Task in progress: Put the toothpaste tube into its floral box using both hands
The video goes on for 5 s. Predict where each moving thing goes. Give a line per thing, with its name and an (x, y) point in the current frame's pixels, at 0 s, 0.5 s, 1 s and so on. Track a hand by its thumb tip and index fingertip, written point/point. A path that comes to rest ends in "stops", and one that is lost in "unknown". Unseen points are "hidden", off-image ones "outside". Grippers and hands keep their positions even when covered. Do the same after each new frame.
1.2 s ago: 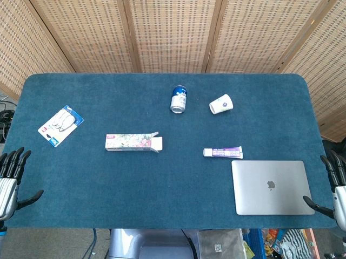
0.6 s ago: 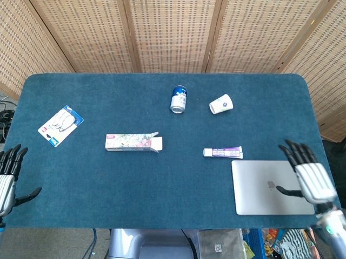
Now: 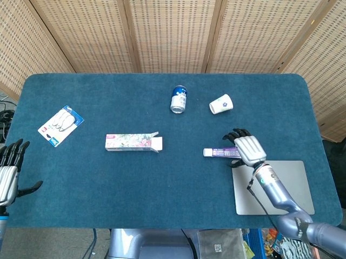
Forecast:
purple toothpaste tube: (223, 153) (223, 153) (223, 152) (227, 151) (235, 147) (243, 145) (249, 143) (251, 137) (245, 126) (234, 119) (229, 121)
floral toothpaste box: (134, 142) (134, 142) (134, 142) (134, 142) (134, 142) (134, 142) (134, 143) (144, 138) (164, 133) (178, 133) (181, 133)
left robot hand: (42, 181)/(29, 141) (42, 180)/(28, 141) (41, 180)/(28, 140) (43, 177)/(29, 138) (73, 161)/(72, 123) (111, 153)/(121, 119) (129, 153)/(137, 128) (141, 148)/(144, 127) (160, 146)/(161, 123) (173, 146)/(174, 122) (177, 146)/(178, 122)
right robot hand: (229, 166)/(223, 138) (223, 162)/(219, 139) (223, 160)/(220, 141) (227, 156)/(226, 140) (235, 152)/(233, 136) (242, 149)/(241, 133) (247, 147)/(246, 130) (248, 142)/(247, 124) (244, 133)/(239, 112) (235, 126)/(226, 105) (225, 128)/(217, 111)

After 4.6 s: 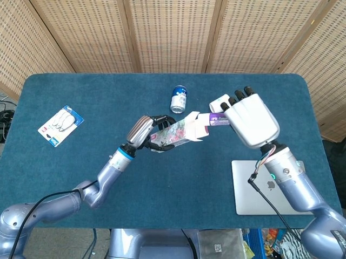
purple toothpaste tube: (231, 118) (228, 122) (225, 123) (222, 122) (220, 124) (219, 126) (217, 126) (211, 126) hidden hidden hidden
floral toothpaste box: (179, 133) (182, 133) (184, 133) (184, 133) (184, 132) (184, 132) (185, 132) (186, 132) (186, 130) (173, 131) (147, 141)
left robot hand: (174, 146)/(175, 122) (177, 146)/(179, 122) (180, 146)/(181, 122) (181, 145)/(182, 122) (181, 145)/(182, 121) (180, 145)/(182, 121) (181, 145)/(183, 121) (183, 145)/(184, 121) (181, 144)/(182, 120) (167, 143)/(171, 121) (138, 149)/(147, 127)
right robot hand: (232, 125)/(223, 105) (223, 129)/(215, 112) (216, 130)/(210, 115) (213, 130)/(207, 114) (210, 131)/(204, 116) (208, 133)/(202, 118) (206, 135)/(194, 117) (204, 135)/(182, 107) (228, 122)/(204, 85) (272, 123)/(250, 81) (279, 140)/(265, 102)

